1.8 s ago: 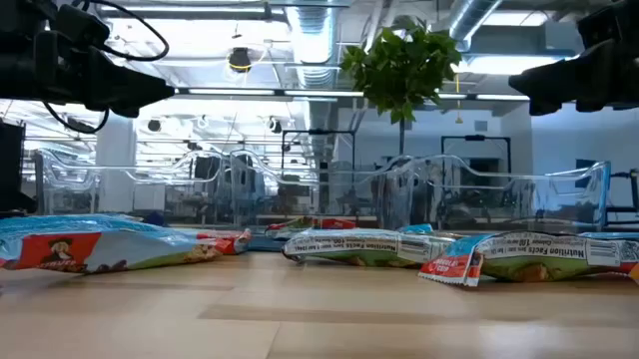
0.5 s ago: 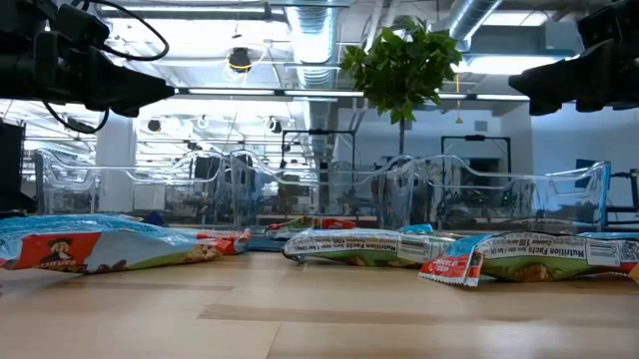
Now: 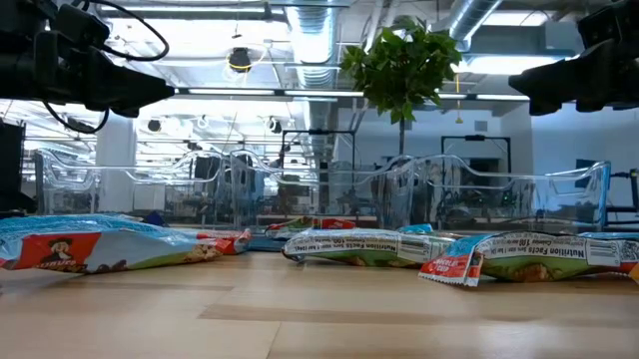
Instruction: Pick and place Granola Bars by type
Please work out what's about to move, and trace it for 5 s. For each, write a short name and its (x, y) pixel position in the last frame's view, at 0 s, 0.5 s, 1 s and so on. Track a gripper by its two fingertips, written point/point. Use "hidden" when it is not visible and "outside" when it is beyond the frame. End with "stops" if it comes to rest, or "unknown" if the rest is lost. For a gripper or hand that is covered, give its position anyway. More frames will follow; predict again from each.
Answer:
robot's left gripper: (174, 93)/(165, 87) (174, 87)/(166, 84) (175, 65)/(169, 57) (173, 55)/(165, 44) (174, 56)/(167, 47) (174, 57)/(168, 48) (172, 44)/(166, 37) (171, 41)/(166, 36) (173, 48)/(167, 42) stops
robot's right gripper: (521, 79)/(510, 84) (521, 78)/(509, 83) (523, 30)/(511, 41) outside outside (464, 92)/(469, 96) (602, 130)/(611, 128) (609, 175)/(637, 175) outside outside outside

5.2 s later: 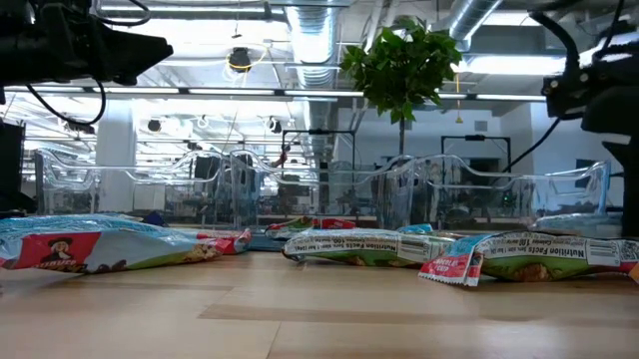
blue and orange granola bar: (609, 229) (606, 213) (606, 213) (563, 191) (478, 151) (398, 126) (346, 114) (329, 132) (321, 217) stops
robot's left gripper: (173, 49)/(167, 44) (173, 49)/(167, 44) (173, 49)/(167, 44) (173, 49)/(167, 44) (173, 50)/(167, 44) (173, 49)/(167, 44) (173, 49)/(167, 44) (173, 49)/(167, 44) (173, 50)/(167, 45) (173, 52)/(168, 48) (144, 35)/(120, 29)
robot's right gripper: outside (631, 224)/(634, 222) (631, 224)/(634, 222) (586, 214)/(587, 212) (468, 149)/(468, 148) (401, 139)/(402, 138) (345, 125)/(348, 123) (329, 141)/(333, 141) (324, 144)/(336, 145) (303, 116)/(316, 120) (353, 111)/(356, 112)

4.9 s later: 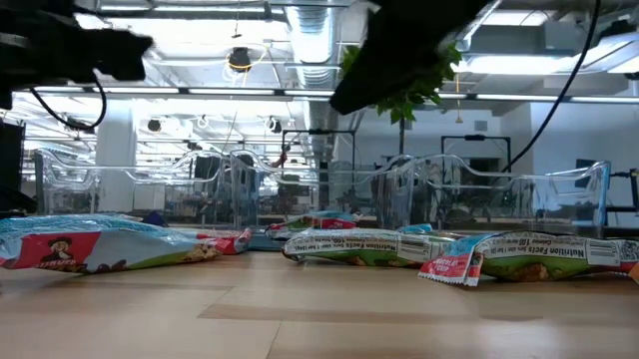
blue granola bar with dark ends: (110, 225) (110, 225) (110, 225) (110, 225) (110, 225) (109, 223) (119, 198) (149, 143) (173, 105) (172, 135) (168, 152)
robot's left gripper: (149, 37)/(129, 33) (158, 20)/(135, 12) (205, 78)/(184, 70) (139, 182)/(111, 183) (114, 231)/(84, 239) (111, 237)/(88, 243) (114, 220)/(107, 222) (213, 117)/(210, 121) (178, 106)/(177, 109) (179, 139)/(179, 145) (168, 146)/(168, 159)
robot's right gripper: (336, 108)/(341, 113) (387, 80)/(389, 70) (399, 86)/(399, 75) (406, 88)/(407, 80) (402, 99)/(403, 92) (402, 102)/(403, 94) stops

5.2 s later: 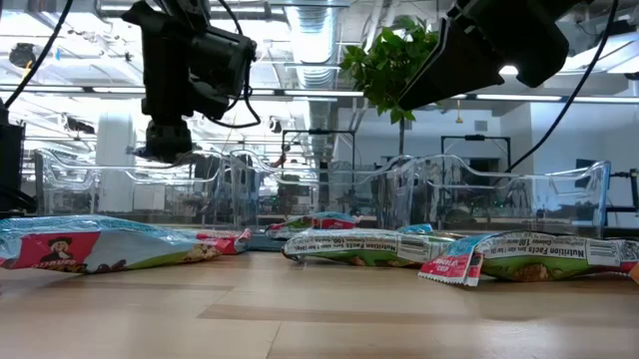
blue granola bar with dark ends: (166, 155) (159, 163) (166, 187) (173, 212) (175, 217) stops
green and orange granola bar: (447, 244) (447, 244) (447, 244) (447, 244) (447, 244) (447, 244) (446, 245) (440, 234) (421, 176) (359, 91) (336, 129)
robot's left gripper: (167, 147)/(166, 162) (162, 155)/(157, 170) (180, 170)/(176, 182) (182, 156)/(176, 167) (188, 74)/(181, 77) (181, 90)/(165, 99) stops
robot's right gripper: (403, 107)/(403, 100) (403, 107)/(404, 100) (403, 107)/(404, 101) (407, 121)/(407, 116) (414, 172)/(412, 167) (450, 182)/(441, 181) (441, 212)/(431, 212) (455, 255)/(445, 250) (473, 250)/(468, 248) (369, 102)/(368, 101) (340, 134)/(342, 132)

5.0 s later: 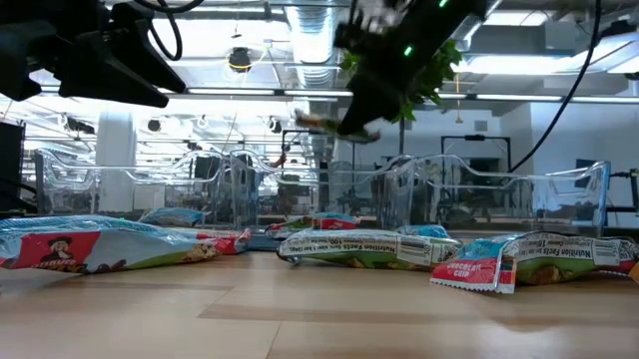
green and orange granola bar: (336, 129) (329, 153) (325, 206) (324, 217) stops
robot's left gripper: (184, 88)/(167, 102) (184, 89)/(167, 103) (184, 89)/(167, 103) (183, 90)/(166, 104) (163, 108)/(135, 112) (112, 127)/(58, 112) (39, 231)/outside (11, 231)/outside outside outside outside
robot's right gripper: (340, 134)/(342, 132) (332, 157)/(333, 155) (332, 159)/(333, 157) (319, 149)/(321, 144) (331, 120)/(324, 121) (367, 145)/(360, 141) (351, 147)/(345, 139) (349, 149)/(344, 142) (346, 148)/(340, 140) (334, 155)/(330, 148) (339, 149)/(333, 143)

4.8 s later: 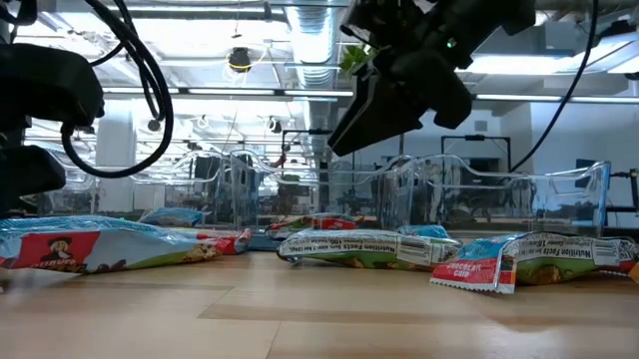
blue granola bar: hidden (5, 223) (61, 174) (118, 124) (145, 108) (148, 137) (152, 153) (174, 201) (186, 215) stops
robot's left gripper: outside outside (34, 221)/(16, 227) (144, 128)/(140, 133) (171, 110)/(170, 117) (171, 142)/(168, 149) (174, 143)/(170, 154) (182, 160)/(174, 169) (172, 147)/(164, 155) (180, 62)/(173, 63) (149, 78)/(138, 86)
robot's right gripper: (337, 152)/(331, 146) (339, 149)/(333, 144) (341, 150)/(335, 145) (341, 150)/(336, 146) (346, 147)/(340, 144) (349, 144)/(343, 142) (356, 151)/(350, 149) (356, 151)/(350, 149) (359, 154)/(354, 153) (394, 185)/(395, 183) (330, 138)/(335, 142)

